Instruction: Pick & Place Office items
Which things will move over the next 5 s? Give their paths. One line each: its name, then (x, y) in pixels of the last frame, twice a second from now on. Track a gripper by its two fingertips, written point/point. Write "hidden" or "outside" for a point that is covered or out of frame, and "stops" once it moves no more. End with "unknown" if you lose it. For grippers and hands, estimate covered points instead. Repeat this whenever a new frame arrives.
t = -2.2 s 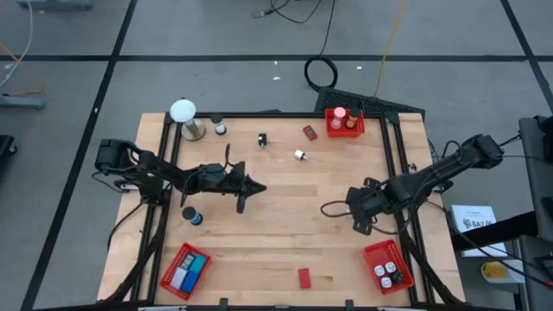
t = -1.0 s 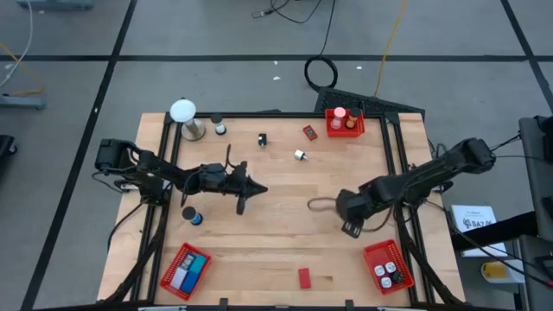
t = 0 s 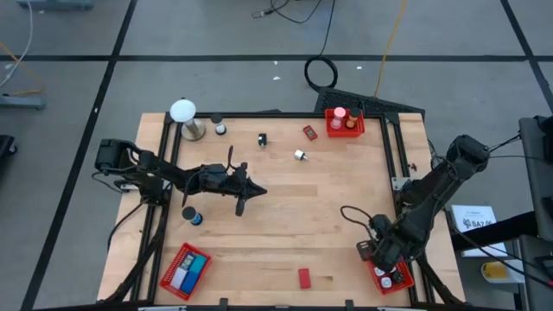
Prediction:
robot's left gripper: (267, 192)/(267, 192) (267, 192)/(267, 192) (267, 192)/(267, 192) (267, 191)/(267, 192) (267, 191)/(267, 192) (266, 190)/(266, 191) (260, 172)/(260, 172) (256, 160)/(256, 160) (251, 156)/(251, 156) (249, 145)/(249, 145) (259, 158)/(259, 159)
robot's right gripper: (377, 253)/(384, 251) (379, 254)/(386, 252) (386, 254)/(392, 251) (386, 259)/(395, 255) (386, 264)/(397, 260) (390, 267)/(398, 263) (368, 236)/(368, 236) (324, 176)/(324, 176) (309, 163)/(309, 163) (316, 144)/(316, 144) (308, 140)/(309, 139)

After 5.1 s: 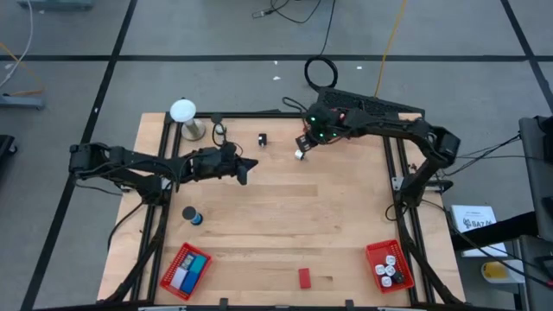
small red labelled box: hidden hidden hidden (310, 133) (310, 133) (310, 133) hidden hidden hidden (260, 219) (260, 219)
robot's left gripper: (258, 161)/(258, 161) (258, 165)/(258, 165) (258, 167)/(258, 167) (258, 171)/(259, 172) (258, 172)/(258, 172) (258, 171)/(258, 171) (257, 169)/(257, 169) (249, 169)/(250, 169) (243, 180)/(243, 180) (243, 183)/(243, 183) (248, 187)/(248, 187)
robot's right gripper: (305, 140)/(307, 139) (303, 138)/(312, 134) (297, 141)/(306, 135) (300, 131)/(310, 125) (301, 134)/(311, 128) (304, 135)/(313, 130) (300, 140)/(305, 138) (284, 170)/(287, 165) (268, 216)/(269, 209) (268, 216)/(269, 204) (308, 191)/(308, 190)

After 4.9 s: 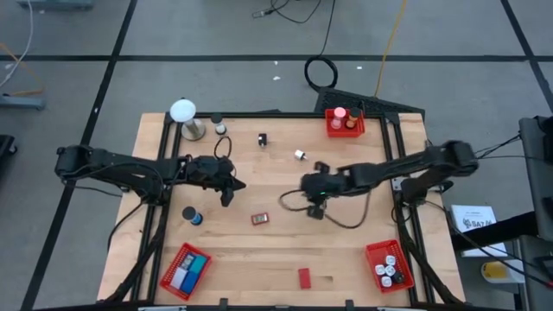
small red labelled box: (260, 219) (260, 219) (260, 219) hidden hidden hidden (223, 232) hidden hidden hidden hidden
robot's left gripper: (246, 185)/(246, 186) (256, 200)/(257, 202) (259, 206)/(265, 217) (258, 209)/(264, 222) (260, 211)/(264, 220) (254, 214)/(258, 220) (216, 240)/(221, 246) (179, 263)/(184, 268) (175, 264)/(181, 269) (180, 264)/(185, 270) (186, 266)/(191, 271)
robot's right gripper: (301, 195)/(302, 191) (322, 187)/(322, 186) (328, 188)/(328, 188) (329, 188)/(329, 188) (329, 188)/(329, 188) (329, 188)/(329, 188) (329, 187)/(329, 187) (330, 180)/(330, 180) stops

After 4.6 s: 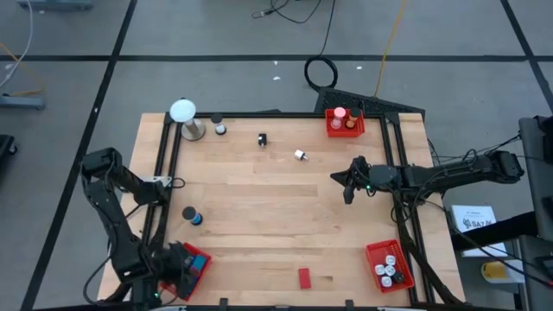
robot's left gripper: (186, 270)/(191, 276) (185, 267)/(191, 271) (182, 271)/(188, 275) (177, 269)/(184, 273) (175, 268)/(182, 274) (173, 268)/(181, 276) (173, 258)/(176, 262) (202, 225)/(203, 226) (241, 181)/(241, 181) (241, 138)/(242, 139) (226, 120)/(231, 123)

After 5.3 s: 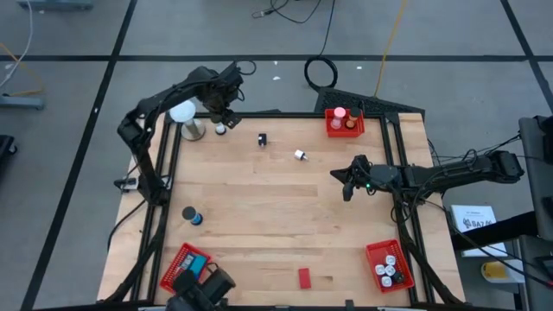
white glue stick with dark cap: (219, 124) (219, 124) (219, 124) (217, 125) hidden hidden hidden hidden (295, 168) stops
robot's left gripper: (216, 115)/(225, 123) (210, 113)/(222, 123) (213, 117)/(223, 125) (213, 121)/(220, 127) (225, 131)/(230, 140) (277, 162)/(282, 171) (293, 162)/(296, 171) (291, 162)/(295, 173) (286, 153)/(289, 163) (283, 163)/(283, 164) (264, 158)/(264, 158)
robot's right gripper: (330, 172)/(330, 172) (330, 173)/(330, 173) (330, 173)/(330, 173) (330, 173)/(330, 173) (330, 173)/(330, 173) (330, 173)/(330, 173) (330, 174)/(330, 174) (330, 174)/(330, 174) (330, 174)/(330, 174) (327, 177)/(327, 177) (309, 178)/(311, 176)

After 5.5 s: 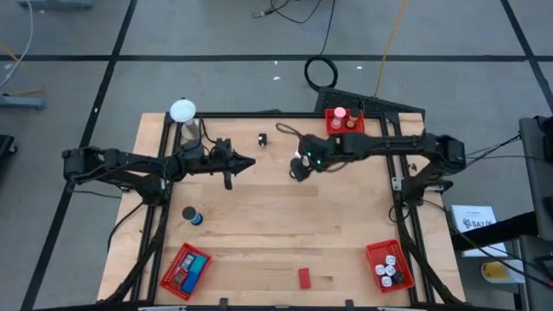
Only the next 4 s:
white glue stick with dark cap: (295, 168) hidden hidden hidden hidden (350, 122) stops
robot's right gripper: (297, 172)/(310, 165) (290, 169)/(305, 159) (289, 170)/(301, 162) (300, 155)/(309, 150) (336, 116)/(346, 114) (343, 120)/(353, 118) (344, 118)/(354, 117) (343, 124)/(354, 123) (343, 121)/(357, 119)

